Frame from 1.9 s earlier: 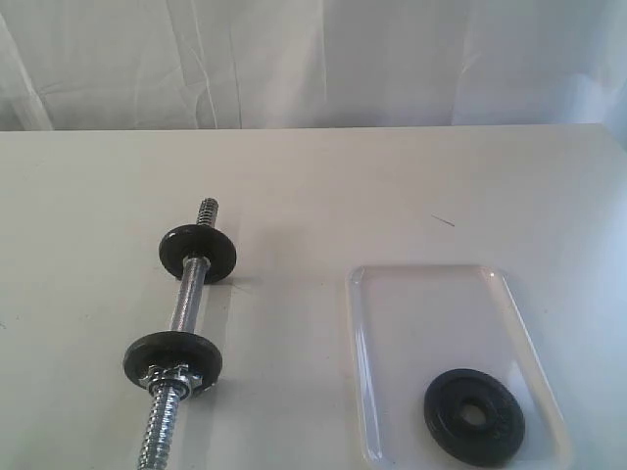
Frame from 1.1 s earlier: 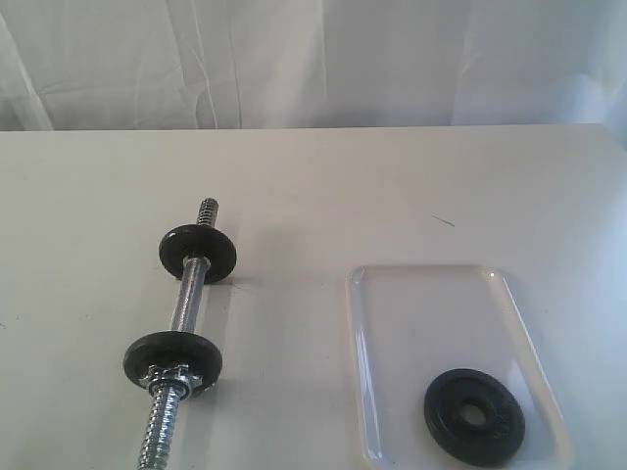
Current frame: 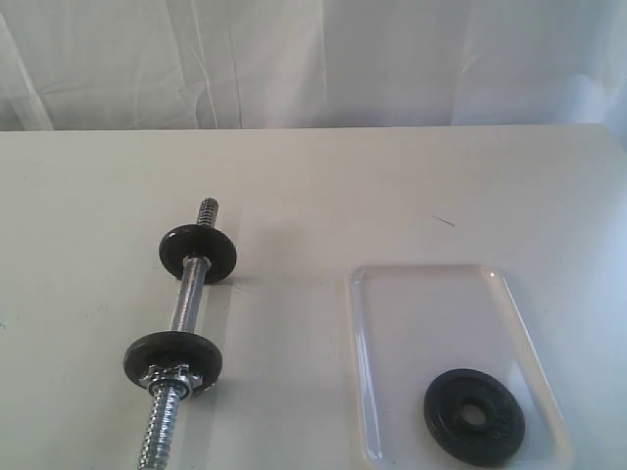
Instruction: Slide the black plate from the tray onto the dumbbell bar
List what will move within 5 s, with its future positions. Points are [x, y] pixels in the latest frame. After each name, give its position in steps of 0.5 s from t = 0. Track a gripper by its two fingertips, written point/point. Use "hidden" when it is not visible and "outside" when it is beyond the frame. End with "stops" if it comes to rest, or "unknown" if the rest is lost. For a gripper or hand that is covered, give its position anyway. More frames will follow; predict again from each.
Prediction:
chrome dumbbell with black plates: [181, 325] [181, 325] [181, 325] [181, 325] [181, 325] [181, 325] [181, 325] [183, 325] [174, 339] [169, 350] [178, 363]
robot's left gripper: outside outside outside [39, 256]/[44, 256] [151, 214]/[154, 214] [154, 273]/[199, 257] [166, 297]/[213, 277] [196, 294]/[226, 284] [200, 300]/[227, 296] [195, 316]/[218, 325] [214, 340]/[230, 355]

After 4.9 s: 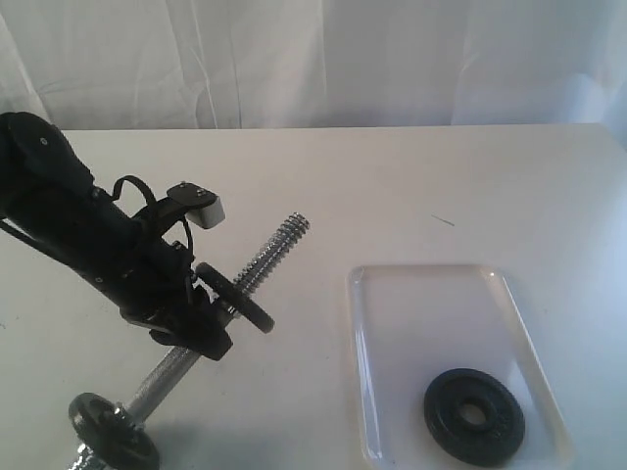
black weight plate: [474, 417] [474, 417] [474, 417] [474, 417] [474, 417] [474, 417] [474, 417] [474, 417] [474, 417] [469, 417] [458, 416]
robot's left gripper: [210, 335]/[228, 349] [218, 344]/[232, 360] stops
robot's right gripper: outside outside outside outside outside outside [481, 208]/[481, 208] [425, 346]/[478, 312] [444, 442]/[530, 391] [428, 466]/[518, 425] outside/[510, 438]

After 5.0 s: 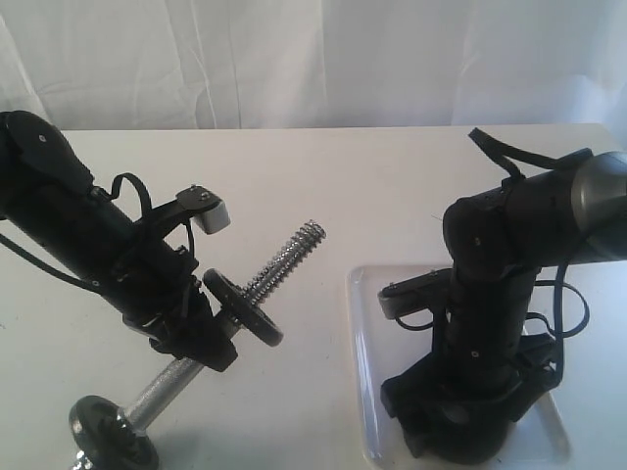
black weight plate: [458, 416] [449, 406] [430, 363] [429, 284] [433, 231] [386, 203] [374, 217] [355, 228] [344, 240] [340, 249] [341, 251]
chrome dumbbell with black plates: [185, 366] [185, 366] [185, 366] [186, 367] [187, 371] [189, 378] stops
robot's left gripper: [219, 346]/[232, 362] [219, 346]/[233, 362] [219, 346]/[233, 362] [219, 347]/[232, 363] [223, 355]/[233, 373] [223, 363]/[229, 385] [224, 365]/[228, 388] [223, 365]/[227, 388] [221, 359]/[227, 381] stops
robot's right gripper: outside/[510, 438] [413, 459]/[497, 429] [393, 417]/[473, 388] [385, 291]/[466, 264] [381, 249]/[454, 250] [350, 208]/[399, 237] [340, 207]/[390, 247] [306, 228]/[359, 262] [308, 235]/[364, 263] [299, 249]/[357, 274] [300, 251]/[358, 275]

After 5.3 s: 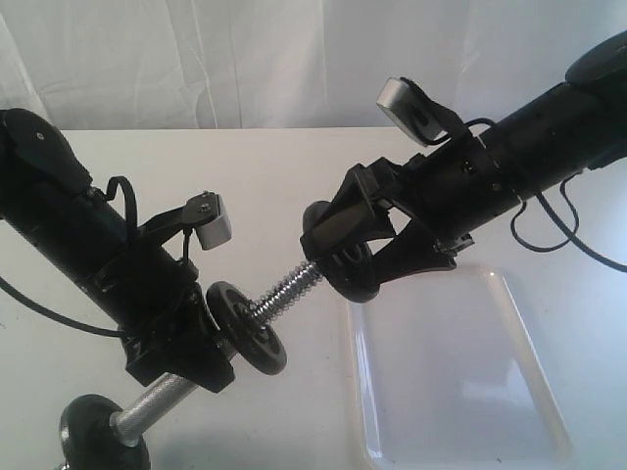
black weight plate: [341, 252] [325, 264] [316, 266] [304, 275] [290, 287] [283, 295] [277, 297] [272, 294] [270, 295] [268, 308] [276, 312]
chrome dumbbell with black plates: [187, 379] [180, 381] [174, 381] [180, 377] [189, 371] [193, 370] [194, 367] [195, 362] [192, 363] [190, 370] [194, 370]
robot's left gripper: [222, 361]/[226, 385] [217, 367]/[220, 391] [215, 365]/[218, 390] [233, 355]/[237, 379] [237, 351]/[241, 374] [237, 350]/[242, 373] [236, 349]/[241, 372] [234, 327]/[246, 344] [234, 330]/[246, 347] [230, 347]/[243, 364] [236, 342]/[252, 356]
robot's right gripper: [301, 255]/[358, 279] [281, 268]/[336, 291] [271, 268]/[328, 290] [237, 305]/[299, 318] [235, 300]/[296, 313] [234, 300]/[297, 311] [237, 305]/[298, 313] [259, 285]/[314, 292] [333, 224]/[336, 225] [377, 203]/[377, 203] [406, 205]/[407, 205]

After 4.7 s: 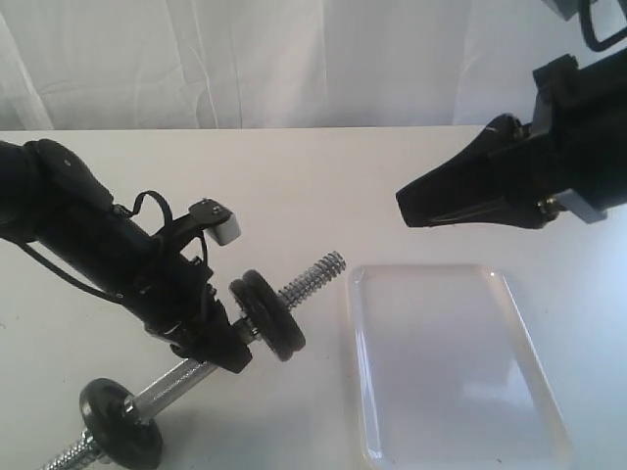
black weight plate: [274, 311] [278, 312] [281, 313] [284, 314] [285, 317] [288, 321] [288, 322] [293, 312] [310, 290] [312, 270] [311, 254]
chrome dumbbell with black plates: [193, 370] [195, 370] [196, 369] [198, 370] [199, 372] [204, 376] [207, 378] [218, 371] [241, 352] [258, 339] [272, 329]
robot's left gripper: [234, 348]/[248, 363] [240, 345]/[257, 357] [252, 342]/[271, 350] [242, 352]/[260, 361] [238, 354]/[256, 364] [216, 367]/[242, 384] [218, 381]/[244, 393] [239, 388]/[257, 392] [267, 358]/[285, 360] [278, 334]/[298, 330] [297, 322]/[319, 315]

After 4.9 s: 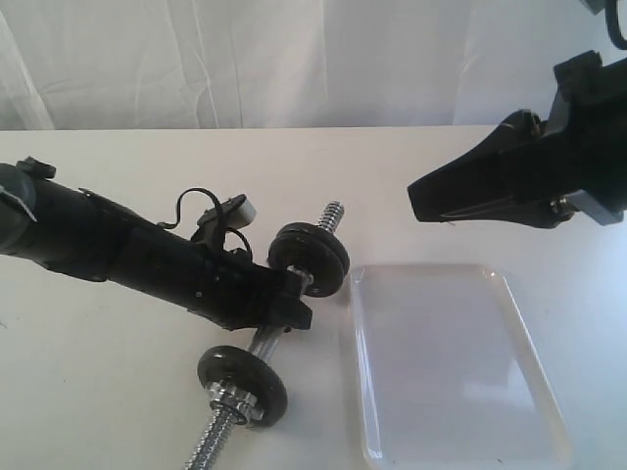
black weight plate: [313, 254] [300, 255] [293, 261] [287, 268] [286, 272] [287, 273] [288, 273] [301, 272] [359, 271] [393, 272] [385, 271]
chrome dumbbell with black plates: [271, 329] [275, 329] [276, 336] [278, 345] [279, 350] [279, 352] [279, 352] [289, 351] [348, 347] [390, 349] [380, 348]
clear plastic tray: [454, 368] [454, 368] [454, 368] [454, 368] [454, 368] [454, 368] [454, 368] [456, 369] [484, 372] [520, 375] [523, 375]
robot's left gripper: [292, 322]/[314, 317] [292, 318]/[315, 308] [285, 319]/[310, 307] [285, 344]/[309, 329] [286, 344]/[310, 329] [287, 347]/[312, 333] [288, 349]/[313, 335] [288, 349]/[313, 336] [305, 320]/[337, 300] [308, 322]/[338, 302] [327, 324]/[330, 322]
robot's right gripper: [408, 203]/[408, 203] [408, 203]/[408, 203] [408, 203]/[408, 203] [408, 203]/[408, 203] [408, 203]/[408, 203] [408, 203]/[408, 203] [408, 203]/[408, 203] [408, 202]/[408, 202] [408, 201]/[408, 201] [461, 276]/[461, 276] [447, 288]/[447, 288]

